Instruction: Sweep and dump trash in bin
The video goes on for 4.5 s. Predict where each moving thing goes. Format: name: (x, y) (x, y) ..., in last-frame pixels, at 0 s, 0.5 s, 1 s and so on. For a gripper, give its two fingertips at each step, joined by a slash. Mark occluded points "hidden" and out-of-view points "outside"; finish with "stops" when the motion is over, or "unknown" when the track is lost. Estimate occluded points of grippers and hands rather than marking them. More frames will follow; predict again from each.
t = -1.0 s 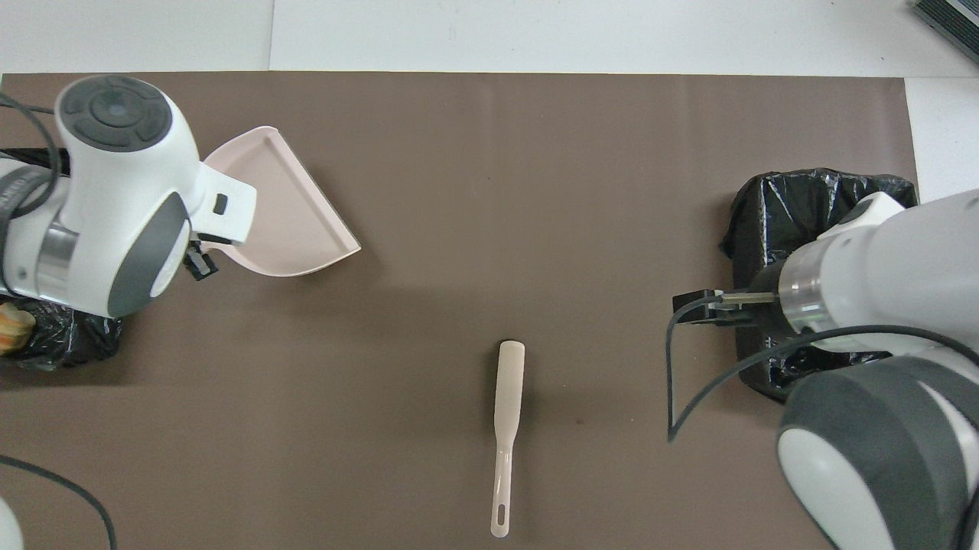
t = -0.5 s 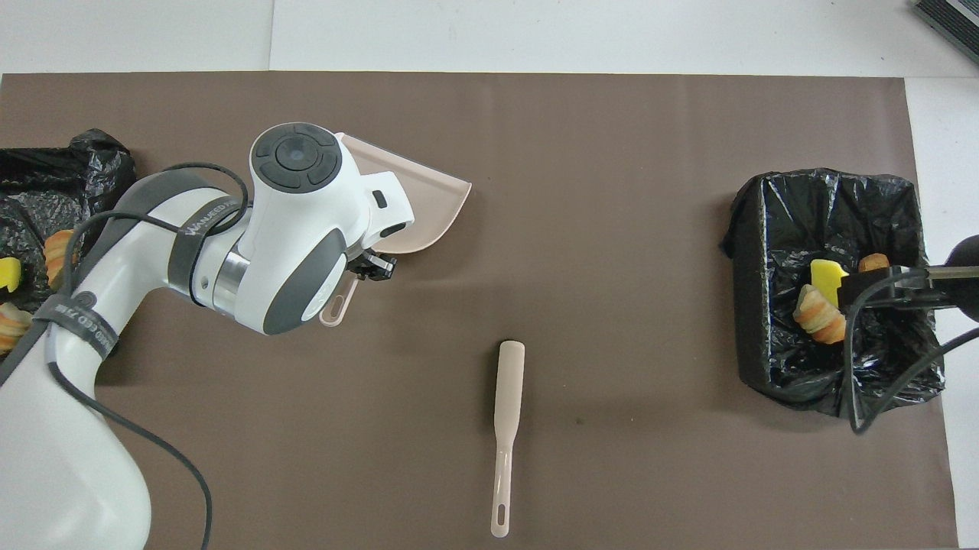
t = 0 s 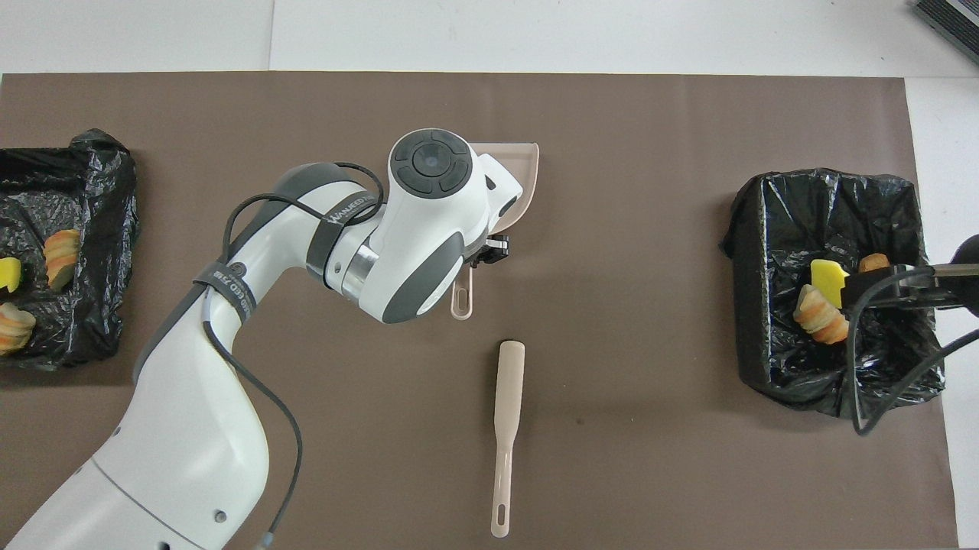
beige dustpan: (468, 202) (488, 191) stops
robot's left gripper: (471, 258)/(452, 258) (503, 245)/(485, 247) (519, 243)/(473, 248) (443, 238)/(378, 240) (249, 263)/(165, 254) (84, 307)/outside (73, 299)/outside (56, 298)/outside (47, 297)/outside (32, 297)/outside
robot's right gripper: (934, 299)/(846, 298) (973, 315)/(878, 314) stops

